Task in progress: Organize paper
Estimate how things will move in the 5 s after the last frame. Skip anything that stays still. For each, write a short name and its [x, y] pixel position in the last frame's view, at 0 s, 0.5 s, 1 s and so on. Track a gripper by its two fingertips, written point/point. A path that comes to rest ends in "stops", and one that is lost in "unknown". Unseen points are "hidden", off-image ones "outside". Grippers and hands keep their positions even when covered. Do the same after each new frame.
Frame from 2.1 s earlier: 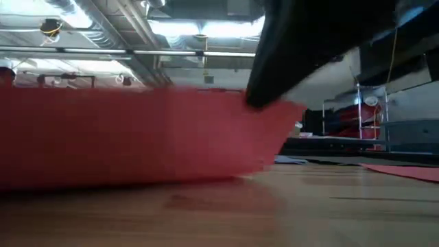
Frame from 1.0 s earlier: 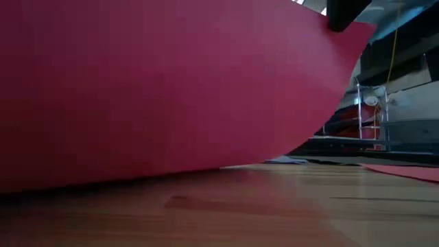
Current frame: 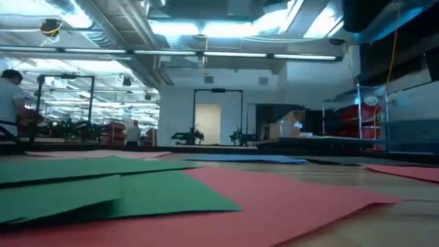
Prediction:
red paper sheet: [206, 199] [206, 199] [185, 196] [140, 174] [103, 108] [118, 115] [134, 142] [143, 127] [140, 103] [149, 79] [139, 62]
green paper sheet: [51, 198] [51, 199] [51, 195] [54, 115] hidden hidden hidden hidden hidden hidden hidden
green paper sheet: [127, 194] [127, 194] [117, 189] [116, 121] hidden hidden hidden hidden hidden hidden [72, 141]
right gripper: [353, 30]/[358, 29] [392, 181]/[337, 135] [339, 218]/[295, 162] [293, 189]/[276, 146] [247, 109]/[241, 97] [239, 113]/[236, 108] [249, 144]/[247, 140] [261, 166]/[260, 161] [279, 127]/[277, 123] [296, 69]/[294, 66] outside

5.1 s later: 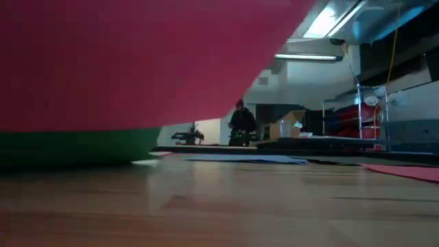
red paper sheet: [137, 58] [237, 75] [357, 89] [364, 97] [363, 99] [371, 114] [389, 139] [406, 164] [406, 175] stops
green paper sheet: hidden [38, 161] [48, 163] stops
green paper sheet: [72, 141] [86, 173] [93, 174] stops

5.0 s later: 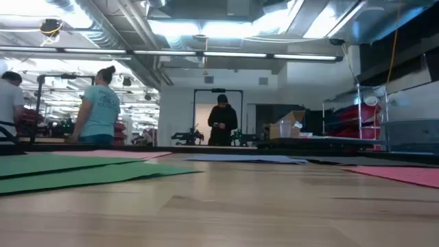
right gripper: outside outside [330, 158]/[328, 157] [350, 172]/[348, 171] [378, 172]/[376, 171] [359, 158]/[357, 156] [363, 168]/[361, 167] [359, 164]/[357, 162] [305, 145]/[303, 144] [215, 151]/[213, 150] [195, 172]/[193, 169]

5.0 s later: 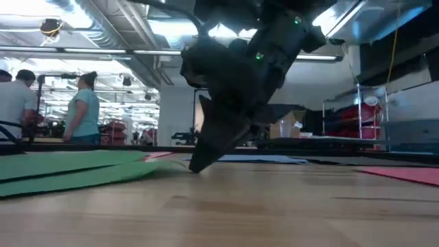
green paper sheet: [88, 172] [82, 177] [86, 181] stops
right gripper: [195, 172]/[193, 169] [200, 176]/[198, 174] [206, 179]/[203, 176] [208, 177]/[205, 175] [213, 178]/[211, 176] [214, 178]/[211, 176] [216, 178]/[213, 176] [217, 178]/[214, 176] [218, 178]/[215, 176] [172, 124]/[170, 121] [65, 78]/[63, 74]

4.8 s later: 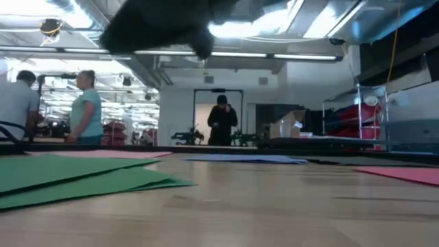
green paper sheet: [51, 169] [51, 169] [51, 169] [51, 169] [51, 169] [51, 169] [55, 175] [58, 190] [60, 191] stops
green paper sheet: [63, 185] [63, 185] [63, 185] [63, 185] [63, 186] [63, 186] [70, 192] stops
green paper sheet: [87, 182] [87, 182] [87, 182] [87, 182] [87, 183] [86, 183] [94, 190] [86, 191] [79, 193] stops
right gripper: [106, 48]/[104, 44] [3, 123]/[1, 119] [14, 153]/[11, 149] [17, 172]/[14, 168] [9, 176]/[7, 171] [0, 180]/[0, 175] [0, 204]/[0, 199] [51, 221]/[45, 214] [53, 223]/[48, 216] [91, 131]/[86, 125] [163, 126]/[160, 123]

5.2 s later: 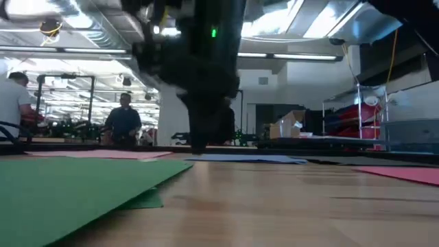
green paper sheet: [63, 191] [63, 191] [68, 193] [68, 195] [69, 196] stops
green paper sheet: [67, 192] [67, 192] [69, 193] [77, 194] [83, 194] stops
green paper sheet: [78, 193] [78, 193] [80, 193] [86, 194] [91, 194] stops
right gripper: [199, 154]/[198, 152] [192, 168]/[191, 167] [188, 168]/[186, 167] [174, 167]/[173, 166] [163, 164]/[162, 163] [162, 159]/[160, 157] [160, 153]/[159, 152] [160, 154]/[158, 153] [160, 160]/[159, 158] stops

